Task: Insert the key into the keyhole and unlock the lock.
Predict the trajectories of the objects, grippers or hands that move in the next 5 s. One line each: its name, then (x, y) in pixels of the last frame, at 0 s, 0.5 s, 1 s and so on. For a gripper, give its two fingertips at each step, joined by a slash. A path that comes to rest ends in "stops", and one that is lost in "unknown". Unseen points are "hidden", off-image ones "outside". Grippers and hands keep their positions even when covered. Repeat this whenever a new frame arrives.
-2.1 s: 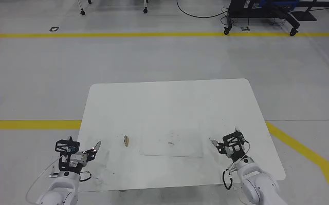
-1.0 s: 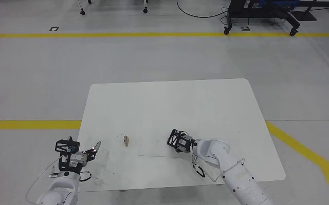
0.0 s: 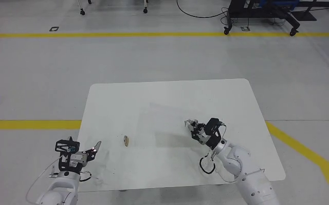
small silver key: (186, 123) (183, 124) (180, 124) (176, 123) (182, 121) (181, 120) (183, 120) (181, 123) (178, 126) (172, 129) (169, 132)
clear plastic sheet: (171, 123) (173, 126) (173, 129) (175, 132) stops
robot's left gripper: (69, 138)/(102, 143) (69, 138)/(102, 143) (82, 123)/(117, 140) (125, 121)/(151, 146) (128, 123)/(154, 148) (156, 137)/(155, 156) (172, 131)/(179, 140) (176, 130)/(181, 136) (179, 131)/(180, 132) (176, 132)/(176, 132) (164, 144)/(164, 144)
robot's right gripper: (185, 122)/(185, 122) (181, 124)/(181, 123) (173, 128)/(174, 128) (176, 122)/(176, 121) (183, 119)/(184, 119) (183, 117)/(183, 116) (185, 116)/(185, 115) (182, 119)/(182, 119) (180, 121)/(180, 121) (181, 124)/(181, 124) (180, 136)/(179, 133)

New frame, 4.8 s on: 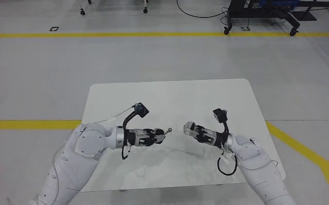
small silver key: (168, 131) (169, 134) (171, 137) (173, 138) (181, 128) (186, 123) stops
robot's left gripper: (166, 137)/(166, 137) (167, 144)/(167, 144) (168, 145)/(168, 145) (167, 142)/(168, 144) (150, 131)/(164, 146) (96, 139)/(122, 152) (117, 138)/(129, 142) (120, 138)/(130, 141) (119, 136)/(130, 139) (125, 138)/(126, 138) (124, 139)/(124, 139)
robot's right gripper: (185, 132)/(184, 127) (176, 139)/(175, 135) (173, 140)/(173, 139) (172, 140)/(172, 140) (179, 132)/(179, 132) (189, 124)/(189, 124) stops

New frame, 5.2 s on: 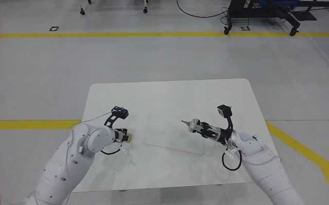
small silver key: (186, 123) (185, 122) (181, 120) (176, 117) (171, 119) (166, 121) (163, 122) (162, 121) (161, 120) (163, 120) (167, 121)
brass padlock: (127, 137) (142, 135) (145, 129) (151, 113) (153, 120) (155, 127) (157, 132) (158, 133) (158, 134) (156, 132) (151, 128)
robot's left gripper: (128, 135)/(128, 135) (139, 131)/(139, 131) (143, 126)/(143, 126) (148, 109)/(148, 109) (154, 131)/(154, 131) (155, 131)/(155, 131) (155, 127)/(154, 126) (154, 125)/(154, 125) (157, 130)/(157, 130) (156, 128)/(155, 128) (151, 122)/(151, 122)
robot's right gripper: (189, 124)/(189, 124) (189, 124)/(189, 124) (183, 119)/(183, 119) (180, 119)/(180, 118) (182, 107)/(182, 107) (166, 123)/(166, 123) (165, 130)/(165, 130) (168, 129)/(168, 129) (169, 118)/(169, 118) (163, 126)/(162, 126) (169, 125)/(169, 125)

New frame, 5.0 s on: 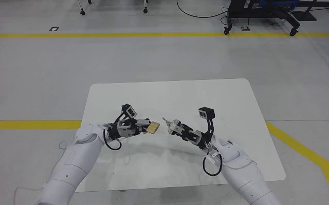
small silver key: (167, 121) (178, 118) (176, 123) (171, 133) (171, 136) (173, 137) (173, 140) (172, 142) (171, 143) (170, 143) (170, 146)
brass padlock: (151, 128) (147, 125) (149, 128) (151, 132) (151, 132) (153, 131) (157, 132) (159, 134) (159, 136) (159, 138) (158, 140)
robot's left gripper: (151, 122)/(151, 122) (148, 120)/(148, 120) (148, 126)/(148, 126) (153, 131)/(153, 131) (152, 127)/(151, 126) (153, 125)/(153, 125) (158, 129)/(158, 128) (159, 131)/(159, 131) (158, 132)/(158, 132) stops
robot's right gripper: (169, 125)/(169, 125) (180, 123)/(180, 122) (177, 128)/(177, 127) (167, 140)/(168, 140) (173, 139)/(174, 139) (172, 139)/(172, 139) (175, 144)/(175, 144) (174, 144)/(174, 144) (173, 145)/(173, 145) stops

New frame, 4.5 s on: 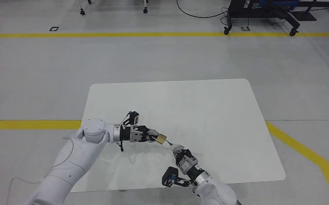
small silver key: (170, 143) (170, 146) (171, 149) (172, 153) (170, 159) (168, 159) (166, 159) stops
brass padlock: (159, 138) (158, 140) (157, 142) (156, 145) (157, 149) (157, 151) stops
robot's left gripper: (159, 134)/(159, 134) (159, 135)/(159, 134) (159, 135)/(159, 135) (155, 142)/(155, 142) (158, 145)/(158, 145) (158, 146)/(158, 146) stops
robot's right gripper: (172, 146)/(172, 146) (171, 146)/(171, 146) (171, 147)/(171, 146) (175, 158)/(175, 158) (172, 163)/(172, 162) (169, 162)/(169, 162) stops

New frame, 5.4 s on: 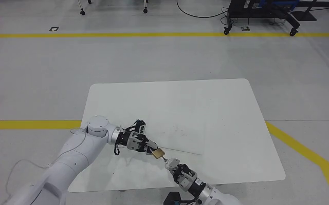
small silver key: (164, 159) (164, 153) (163, 147) (162, 135) (162, 129) (162, 135) (163, 139) (162, 141) (162, 143) (162, 143) (164, 143)
brass padlock: (157, 152) (156, 147) (156, 142) (155, 132) (155, 127) (155, 131) (155, 136) (156, 137) stops
robot's left gripper: (158, 148)/(158, 148) (158, 148)/(158, 148) (158, 148)/(158, 148) (154, 125)/(154, 125) (155, 121)/(155, 121) (153, 128)/(153, 128) (155, 131)/(155, 131) stops
robot's right gripper: (166, 162)/(166, 162) (164, 161)/(164, 161) (163, 158)/(163, 158) (164, 173)/(180, 148) (162, 171)/(181, 142) (162, 149)/(170, 136) (160, 147)/(166, 139) (161, 146)/(165, 140) (162, 144)/(162, 144) (160, 145)/(160, 144) (162, 146)/(162, 146)

